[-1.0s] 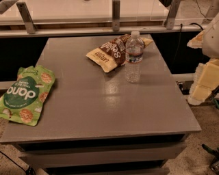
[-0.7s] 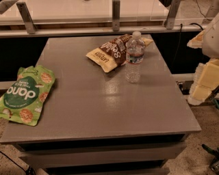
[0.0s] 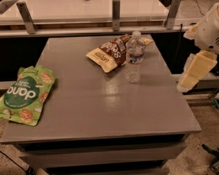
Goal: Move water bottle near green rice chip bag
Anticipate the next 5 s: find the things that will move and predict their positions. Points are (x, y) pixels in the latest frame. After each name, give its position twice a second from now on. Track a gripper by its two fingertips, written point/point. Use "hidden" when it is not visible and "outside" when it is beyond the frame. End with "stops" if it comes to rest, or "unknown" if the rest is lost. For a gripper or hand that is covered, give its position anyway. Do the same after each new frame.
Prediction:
clear plastic water bottle: (134, 58) (134, 58) (134, 58) (134, 58) (134, 58) (134, 58) (133, 57) (125, 56) (107, 51) (89, 51) (82, 53)
robot gripper: (181, 89)/(184, 36) (167, 75)/(177, 27) (154, 60)/(169, 18) (144, 60)/(155, 24) (135, 62)/(140, 34) (130, 59)/(134, 41) (127, 57)/(131, 43) (120, 55)/(123, 41) (101, 50)/(104, 36) (85, 50)/(88, 36) (77, 52)/(81, 38)

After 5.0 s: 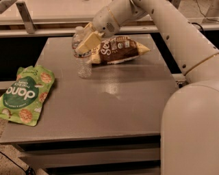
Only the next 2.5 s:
clear plastic water bottle: (82, 53) (72, 53) (63, 55) (58, 57) (57, 57) (56, 57)
robot gripper: (77, 52)/(81, 38) (68, 52)/(71, 38) (59, 54)/(61, 39) (54, 56)/(56, 40) (53, 57)/(54, 40) (51, 57)/(53, 40)

